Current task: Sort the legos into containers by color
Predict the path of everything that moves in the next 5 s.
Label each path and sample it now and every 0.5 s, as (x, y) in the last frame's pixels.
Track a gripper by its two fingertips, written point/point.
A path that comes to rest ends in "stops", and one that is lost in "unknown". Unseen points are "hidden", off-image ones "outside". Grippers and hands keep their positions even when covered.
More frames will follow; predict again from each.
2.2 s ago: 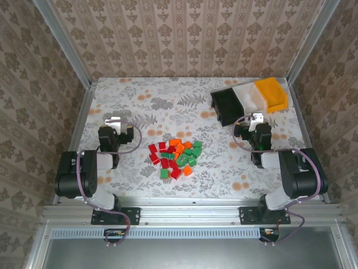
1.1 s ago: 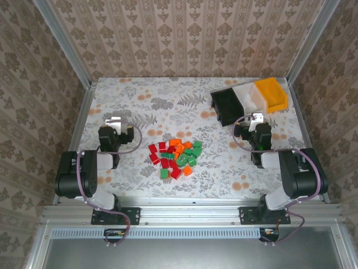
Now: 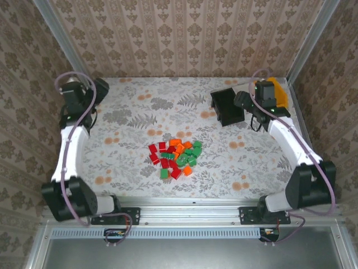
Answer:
black bin: (227, 106) (224, 107) (210, 111) (187, 115) (187, 115) (181, 114) (171, 113) (169, 112) (166, 112) stops
white bin: (249, 100) (247, 102) (233, 106) (212, 113) (211, 113) (206, 114) (196, 113) (193, 112) (191, 112) stops
yellow bin: (271, 95) (269, 96) (257, 102) (237, 112) (236, 112) (230, 113) (220, 113) (218, 112) (215, 112) stops
robot's left gripper: (91, 99)/(103, 84) (136, 113)/(142, 102) (139, 112)/(145, 101) (156, 113)/(164, 107) (173, 113)/(180, 113) (171, 116)/(173, 116) (157, 115)/(158, 115) (151, 112)/(153, 112) (153, 112)/(154, 112) (149, 113)/(156, 113) (142, 108)/(153, 106)
robot's right gripper: (240, 98)/(256, 104) (209, 107)/(223, 108) (187, 114)/(200, 114) (189, 113)/(202, 113) (224, 120)/(238, 124) (226, 123)/(239, 127) (219, 127)/(231, 130) (184, 147)/(194, 144) (176, 148)/(183, 144) (177, 147)/(181, 145) (179, 145)/(181, 143)

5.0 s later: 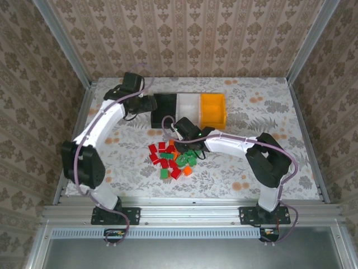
robot's left gripper: (142, 108)/(153, 106) (142, 115)/(155, 111) (159, 122)/(169, 115) (162, 124)/(171, 117) (145, 122)/(152, 112) (143, 121)/(148, 111) stops
robot's right gripper: (178, 145)/(181, 144) (182, 122)/(185, 121) (212, 101)/(214, 101) (208, 102)/(217, 101) (165, 153)/(173, 145) (163, 159)/(169, 151) (165, 157)/(169, 151) (166, 156)/(168, 152) (167, 154)/(169, 151) (171, 140)/(173, 137) (163, 139)/(170, 132)

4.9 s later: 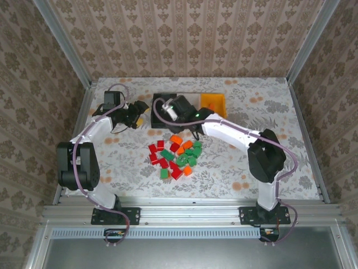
long green lego: (167, 155) hidden hidden (169, 154) (170, 147) (188, 106) (185, 117) stops
robot's left gripper: (143, 120)/(149, 109) (143, 120)/(149, 110) (143, 120)/(149, 110) (143, 120)/(149, 110) (143, 120)/(148, 109) (146, 121)/(152, 111) (146, 120)/(153, 111) (150, 128)/(158, 122) (158, 139)/(168, 139) (156, 141)/(166, 141) (159, 143)/(164, 143)
robot's right gripper: (171, 125)/(178, 119) (165, 156)/(171, 148) (162, 155)/(167, 148) (163, 153)/(167, 148) (162, 141)/(166, 137) (184, 101)/(189, 100) (182, 109)/(191, 106) (196, 123)/(205, 121) (200, 139)/(210, 137) (200, 135)/(210, 135) (200, 135)/(210, 134)

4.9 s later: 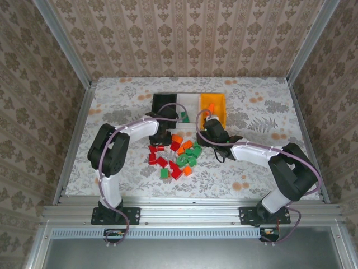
red lego brick: (161, 146) (163, 119) (166, 111) (168, 115) stops
square green lego: (164, 174) (164, 174) (164, 174) (164, 174) (164, 174) (164, 174) hidden hidden hidden hidden (192, 117)
robot's left gripper: (158, 144)/(164, 144) (162, 129)/(167, 129) (163, 101)/(168, 101) (159, 105)/(173, 104) (154, 161)/(169, 162) (158, 172)/(171, 172) (158, 175)/(168, 175) (159, 173)/(165, 173) (182, 115)/(187, 115) (191, 114)/(195, 114) (188, 111)/(198, 111)
robot's right gripper: (200, 135)/(210, 134) (201, 135)/(210, 134) (201, 134)/(211, 134) (201, 135)/(211, 134) (202, 133)/(213, 132) (204, 132)/(214, 132) (204, 132)/(215, 132) (204, 133)/(215, 132) (213, 132)/(223, 134) (224, 130)/(234, 134) (223, 129)/(233, 133)

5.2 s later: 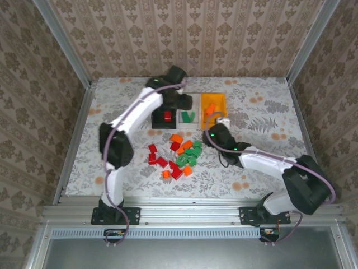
red lego brick: (162, 162) hidden hidden hidden hidden hidden hidden hidden hidden hidden (161, 119)
robot's left gripper: (175, 105)/(188, 106) (112, 121)/(124, 108) (119, 118)/(127, 104) (110, 111)/(119, 97) (112, 110)/(120, 97) (113, 111)/(121, 97) (115, 110)/(122, 97) (121, 109)/(128, 96) (122, 109)/(130, 96) (119, 110)/(128, 97) (119, 111)/(128, 98)
robot's right gripper: (207, 133)/(218, 134) (151, 160)/(160, 151) (156, 169)/(165, 159) (159, 166)/(166, 156) (160, 160)/(169, 151) (161, 159)/(166, 153) (159, 142)/(164, 138) (162, 112)/(167, 110) (161, 113)/(169, 109) (149, 154)/(162, 149) (147, 158)/(159, 154)

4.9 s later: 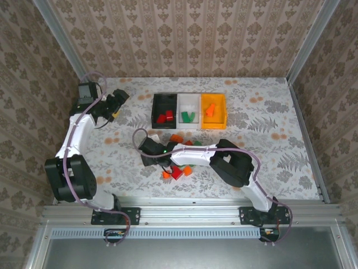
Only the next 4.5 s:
robot's left gripper: (119, 111)/(128, 98) (119, 111)/(128, 98) (125, 114)/(133, 101) (131, 116)/(140, 103) (134, 119)/(143, 108) (143, 135)/(155, 129) (150, 147)/(160, 144) (150, 147)/(159, 144) (152, 147)/(157, 146) (163, 114)/(165, 113)
robot's right gripper: (147, 157)/(159, 153) (150, 156)/(155, 154) (163, 121)/(168, 119) (163, 107)/(169, 105) (170, 117)/(180, 113) (197, 133)/(208, 130) (202, 137)/(212, 135) stops

